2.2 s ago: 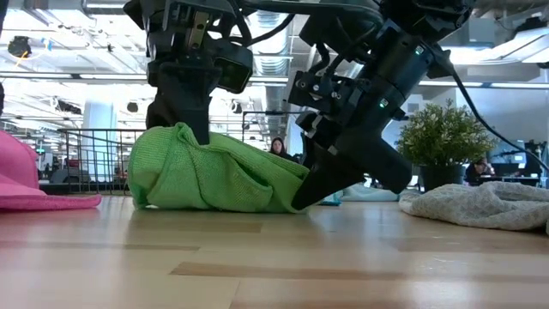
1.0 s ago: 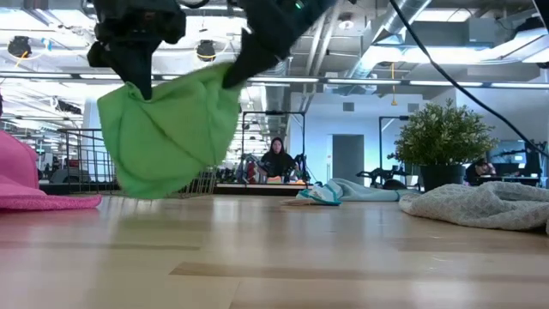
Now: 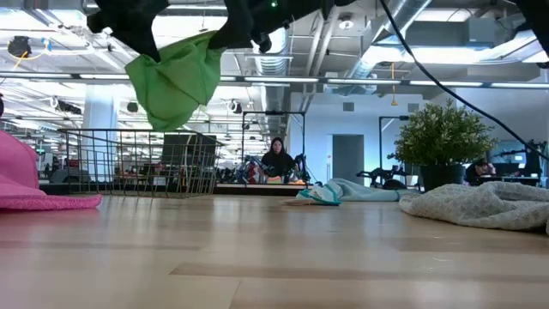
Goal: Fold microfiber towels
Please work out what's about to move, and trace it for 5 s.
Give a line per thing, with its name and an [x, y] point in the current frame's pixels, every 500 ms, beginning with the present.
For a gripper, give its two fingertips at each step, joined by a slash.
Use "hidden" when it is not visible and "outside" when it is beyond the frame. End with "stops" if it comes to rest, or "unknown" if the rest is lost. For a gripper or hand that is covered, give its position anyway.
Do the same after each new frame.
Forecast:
green microfiber towel: [175, 81] [166, 95] [162, 111] [175, 133] [173, 143] [170, 152] [167, 160] [164, 161] [161, 162] [161, 165] [160, 168]
robot's left gripper: [153, 65]/[153, 65] [147, 65]/[147, 65] [145, 92]/[145, 92] [155, 119]/[155, 119] [150, 134]/[150, 134] [152, 142]/[152, 143] [150, 147]/[150, 148] [152, 151]/[153, 154] [150, 139]/[149, 141] [150, 122]/[150, 121] [158, 117]/[160, 118]
robot's right gripper: [209, 45]/[210, 45] [192, 69]/[193, 69] [194, 95]/[194, 95] [200, 110]/[201, 110] [195, 129]/[195, 129] [195, 131]/[196, 131] [193, 132]/[194, 132] [188, 131]/[193, 131] [186, 132]/[193, 129] [194, 123]/[196, 121] [200, 99]/[202, 98]

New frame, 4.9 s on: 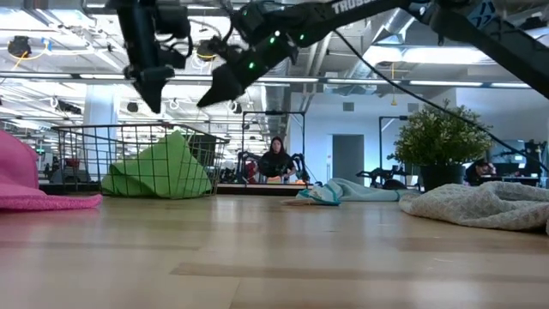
robot's left gripper: [155, 113]/[157, 114] [155, 142]/[157, 143] [169, 153]/[170, 152] [171, 151]/[171, 150] [158, 167]/[158, 166] [180, 152]/[180, 151] [176, 179]/[176, 179] [187, 118]/[188, 117] [183, 71]/[182, 69] [180, 53]/[179, 50] [210, 32]/[209, 27]
robot's right gripper: [198, 105]/[200, 104] [203, 80]/[205, 79] [205, 78]/[207, 77] [205, 78]/[207, 77] [204, 77]/[206, 76] [206, 72]/[208, 71] [206, 70]/[208, 70] [228, 47]/[229, 47] [324, 62]/[319, 67] [395, 78]/[394, 85] [517, 105]/[516, 109]

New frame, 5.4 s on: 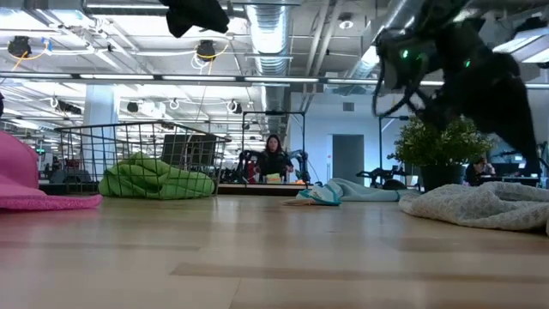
white waffle towel: [487, 206] [487, 206] [487, 206] [487, 206] [478, 206] [466, 192] [455, 159] [457, 144] stops
robot's left gripper: [228, 30]/[228, 24] [238, 41]/[239, 36] [238, 45]/[239, 39] [238, 45]/[239, 39] [238, 45]/[239, 39] [237, 45]/[238, 40] [266, 70]/[267, 65] [341, 83]/[342, 79] [405, 120]/[405, 119] [414, 106]/[411, 106] [420, 93]/[417, 93]
robot's right gripper: [536, 157]/[537, 161] outside outside outside [520, 213]/[524, 216] [448, 152]/[449, 153] [400, 43]/[400, 43] [436, 13]/[436, 13] [444, 12]/[444, 12] stops

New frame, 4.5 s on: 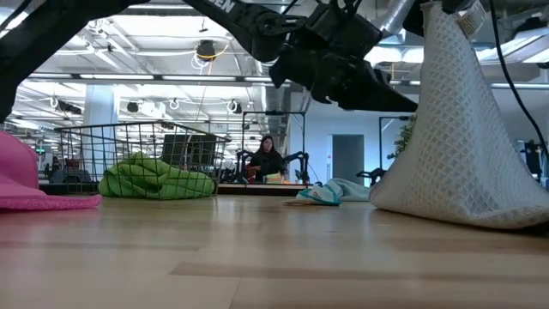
white waffle towel: [461, 142] [461, 142] [458, 140] [457, 140] [459, 142] [459, 142] [459, 142] [453, 143] [405, 139] [339, 117] [312, 100]
robot's left gripper: [414, 106]/[411, 106] [420, 93]/[417, 93] [413, 91]/[407, 91] [406, 121]/[400, 122] [398, 153]/[394, 156] [388, 154]/[384, 156] [393, 180]/[389, 182] [379, 198]/[379, 198] [325, 122]/[325, 122] [276, 27]/[276, 27] outside
robot's right gripper: [448, 10]/[448, 11] [447, 10]/[447, 10] [447, 11]/[447, 11] [447, 11]/[447, 11] [446, 11]/[446, 11] [446, 11]/[446, 11] [447, 11]/[447, 12] [448, 12]/[448, 12] [436, 47]/[436, 47] [401, 42]/[401, 42] [370, 22]/[370, 22]

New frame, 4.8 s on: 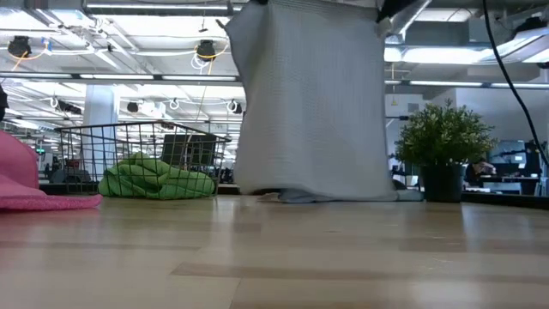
white waffle towel: [311, 101] [314, 99] [313, 95] [307, 90] [302, 90] [297, 101] [304, 130] [313, 163] [324, 175] [325, 192] [324, 213]
robot's left gripper: [264, 3]/[264, 3] [265, 7]/[265, 7] outside outside outside outside outside [226, 84]/[226, 84] [231, 121]/[231, 121] [239, 127]/[239, 127] [241, 131]/[248, 128]
robot's right gripper: [379, 25]/[379, 25] [387, 34]/[387, 34] [413, 8]/[413, 8] outside outside outside [547, 70]/[546, 71] [495, 125]/[495, 125] [460, 132]/[460, 132] [453, 133]/[452, 133] [445, 132]/[441, 133]

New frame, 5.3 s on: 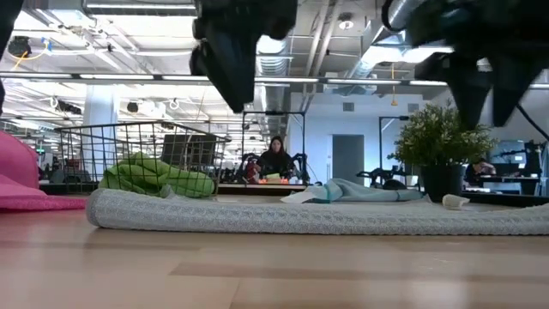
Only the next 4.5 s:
white waffle towel: [324, 215] [324, 215] [324, 215] [328, 215] [311, 214] [289, 203] [257, 185] [238, 182] [232, 193] [228, 207]
robot's left gripper: [236, 111]/[243, 104] [219, 89]/[226, 78] [217, 84]/[224, 71] [215, 83]/[221, 70] [212, 69]/[220, 53] [195, 17]/outside [177, 6]/outside [170, 4]/outside [166, 1]/outside outside
robot's right gripper: [503, 125]/[471, 129] outside/[520, 168] outside/[528, 208] outside/[532, 226] [532, 221]/[528, 220] [396, 132]/[395, 132] [288, 120]/[288, 120] [199, 102]/[198, 102] [206, 123]/[199, 122] [262, 111]/[246, 118]

